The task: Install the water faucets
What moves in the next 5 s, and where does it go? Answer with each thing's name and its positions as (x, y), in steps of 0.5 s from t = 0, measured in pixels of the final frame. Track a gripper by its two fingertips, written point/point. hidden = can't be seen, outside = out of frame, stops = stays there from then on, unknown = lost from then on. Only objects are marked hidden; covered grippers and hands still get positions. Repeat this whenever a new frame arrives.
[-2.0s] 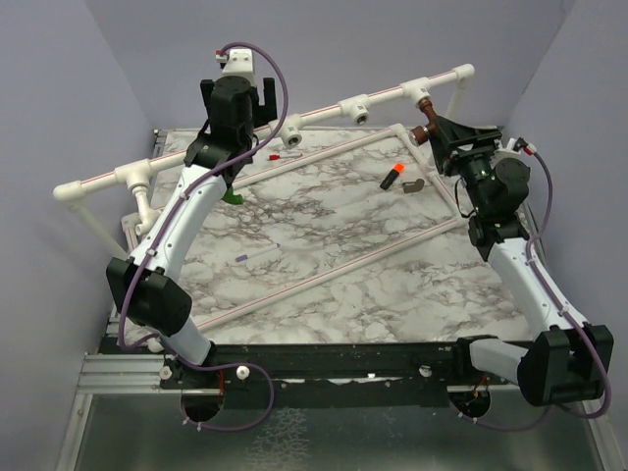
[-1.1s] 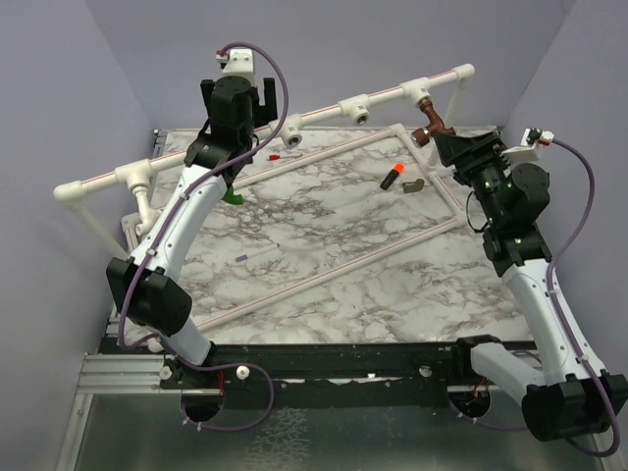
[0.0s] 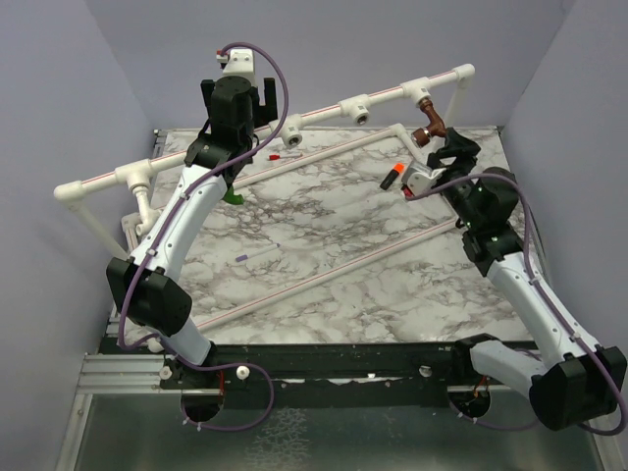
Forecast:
robot's right gripper: (431, 152)/(447, 129) (425, 141)/(431, 121) (428, 132)/(433, 120) (429, 127)/(435, 119) (427, 126)/(437, 120) (429, 122)/(440, 121) (431, 120)/(439, 124) (434, 121)/(434, 129) (423, 126)/(424, 142) (420, 134)/(428, 152) (433, 125)/(447, 138)

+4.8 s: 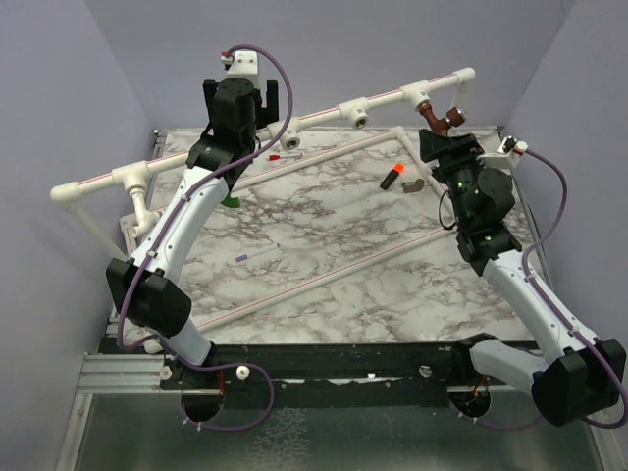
robot's right gripper: (425, 130)/(440, 145) (433, 122)/(443, 132) (429, 124)/(430, 126) (431, 123)/(428, 128) (431, 122)/(425, 131) (432, 125)/(421, 143) (428, 147)/(432, 160) (436, 155)/(467, 147) (436, 161)/(471, 133) (433, 148)/(456, 122) (437, 131)/(449, 117)

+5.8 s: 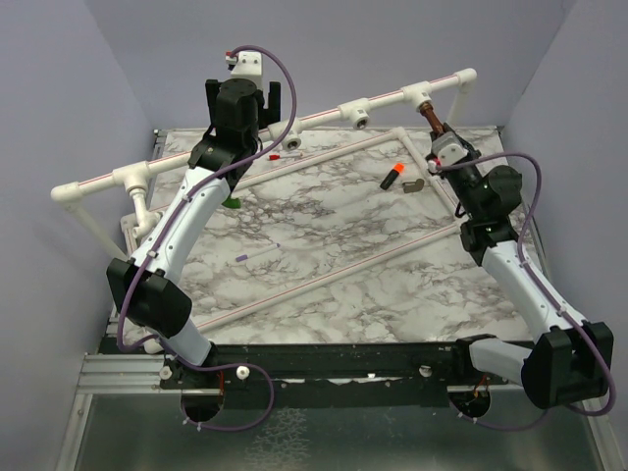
robot's right gripper: (432, 130)/(440, 124) (428, 129)/(436, 129) (428, 127)/(431, 131) (427, 123)/(425, 130) (419, 123)/(411, 138) (416, 130)/(408, 150) (428, 147)/(432, 165) (438, 150)/(467, 150) (440, 155)/(476, 137) (433, 145)/(455, 120) (426, 136)/(438, 118)

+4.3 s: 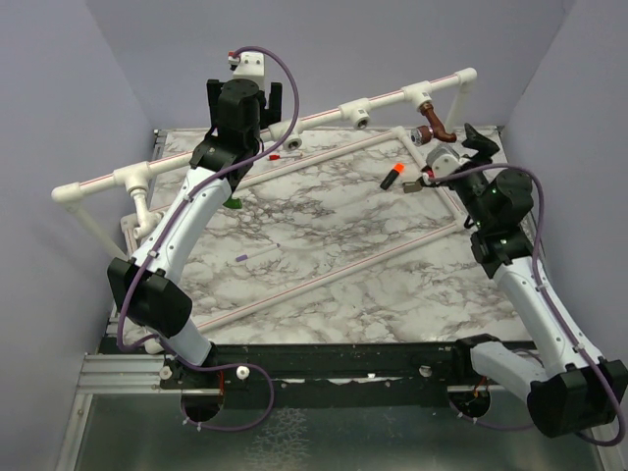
robot's right gripper: (437, 149)/(465, 124) (429, 139)/(445, 117) (426, 131)/(433, 121) (424, 130)/(434, 121) (428, 124)/(439, 123) (433, 122)/(437, 127) (437, 122)/(435, 130) (425, 127)/(421, 147) (427, 138)/(430, 159) (439, 133)/(458, 150) (439, 125)/(454, 142)

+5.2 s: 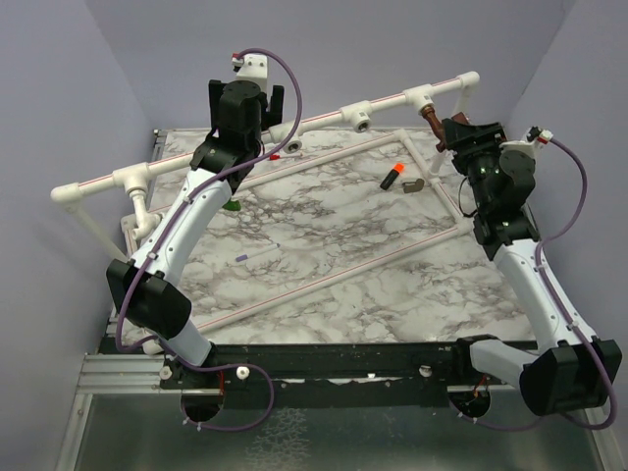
robot's right gripper: (445, 121)/(452, 135) (441, 125)/(440, 131) (442, 125)/(437, 133) (437, 123)/(426, 144) (433, 138)/(433, 158) (447, 141)/(474, 145) (435, 154)/(471, 132) (427, 149)/(449, 123) (433, 137)/(447, 117) (440, 128)/(448, 120) (432, 133)/(443, 127)

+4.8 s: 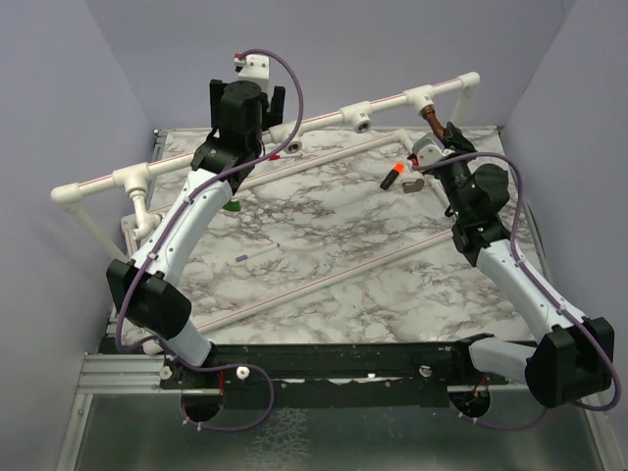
robot's right gripper: (436, 130)/(445, 123) (427, 134)/(439, 131) (423, 131)/(430, 134) (426, 129)/(424, 137) (429, 123)/(424, 139) (423, 132)/(421, 152) (415, 156)/(423, 172) (422, 159)/(450, 154) (430, 167)/(459, 140) (428, 163)/(444, 136) (427, 146)/(439, 125)

